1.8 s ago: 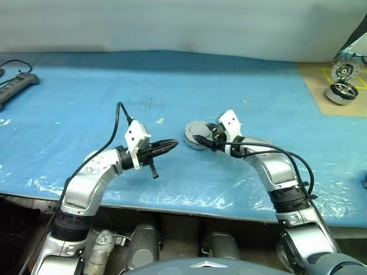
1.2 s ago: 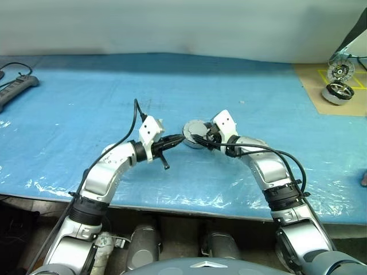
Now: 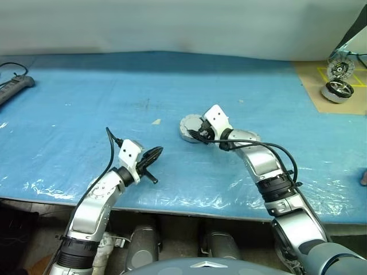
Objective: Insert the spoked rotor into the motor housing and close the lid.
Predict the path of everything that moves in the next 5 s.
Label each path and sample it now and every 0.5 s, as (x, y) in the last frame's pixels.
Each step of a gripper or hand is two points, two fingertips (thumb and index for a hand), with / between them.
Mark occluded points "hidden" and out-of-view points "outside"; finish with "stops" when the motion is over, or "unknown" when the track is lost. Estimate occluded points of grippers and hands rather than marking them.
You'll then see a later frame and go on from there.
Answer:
round silver motor housing with lid: (193, 128) (192, 128) (194, 134) (195, 142) (194, 145) (190, 142) (186, 139) (183, 138) (191, 145) (194, 151) (194, 152)
left gripper: (162, 147)/(163, 149) (163, 150)/(164, 151) (163, 150)/(164, 152) (164, 151)/(165, 152) (164, 151)/(165, 152) (164, 150)/(165, 152) (164, 150)/(165, 152) (164, 150)/(165, 152) (162, 150)/(163, 151) (175, 157)/(177, 159) (191, 139)/(192, 141)
right gripper: (188, 131)/(200, 118) (186, 128)/(197, 116) (189, 135)/(199, 123) (191, 143)/(201, 130) (190, 146)/(200, 132) (185, 143)/(197, 130) (180, 140)/(193, 128) (177, 138)/(189, 126) (186, 148)/(197, 134) (189, 155)/(198, 139) (190, 156)/(199, 139)
human hand: (361, 182)/(365, 184) (357, 182)/(363, 183) (355, 181)/(362, 183) (353, 180)/(362, 182) (352, 179)/(362, 182) (352, 178)/(362, 181) (352, 178)/(362, 181) (348, 175)/(358, 178) (355, 184)/(364, 187) outside outside

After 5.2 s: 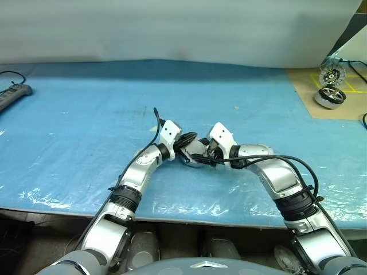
round silver motor housing with lid: (194, 152) (195, 152) (195, 152) (198, 152) (201, 152) (203, 155) (202, 154) (199, 153) (193, 152) (201, 139) (205, 122)
left gripper: (196, 133)/(197, 135) (186, 136)/(186, 138) (187, 140)/(188, 142) (189, 141)/(190, 142) (191, 141)/(192, 143) (193, 144)/(193, 146) (191, 145)/(192, 147) (189, 143)/(190, 145) (195, 133)/(196, 134) (187, 120)/(186, 122) (177, 116)/(175, 121)
right gripper: (190, 156)/(200, 140) (191, 155)/(200, 140) (191, 155)/(201, 140) (192, 153)/(203, 137) (196, 147)/(210, 133) (215, 138)/(225, 139) (213, 154)/(216, 159) (205, 150)/(208, 158) (203, 148)/(205, 154) (211, 135)/(213, 143) (216, 120)/(217, 128)

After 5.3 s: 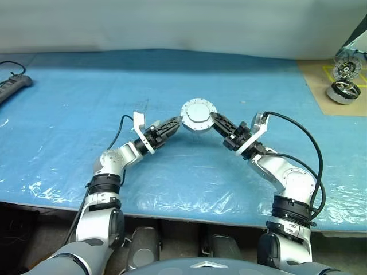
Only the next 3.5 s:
round silver motor housing with lid: (198, 115) (194, 119) (192, 120) (190, 120) (187, 120) (162, 115) (150, 116) (149, 116)
left gripper: (182, 117)/(179, 124) (195, 110)/(189, 121) (202, 112)/(195, 122) (198, 112)/(192, 121) (194, 113)/(189, 121) (168, 108)/(164, 117) (147, 106)/(143, 119) (136, 116)/(153, 125)
right gripper: (210, 113)/(212, 123) (206, 116)/(208, 125) (204, 118)/(206, 127) (203, 117)/(206, 127) (202, 113)/(206, 125) (216, 132)/(228, 136) (212, 139)/(226, 139) (229, 134)/(251, 132)

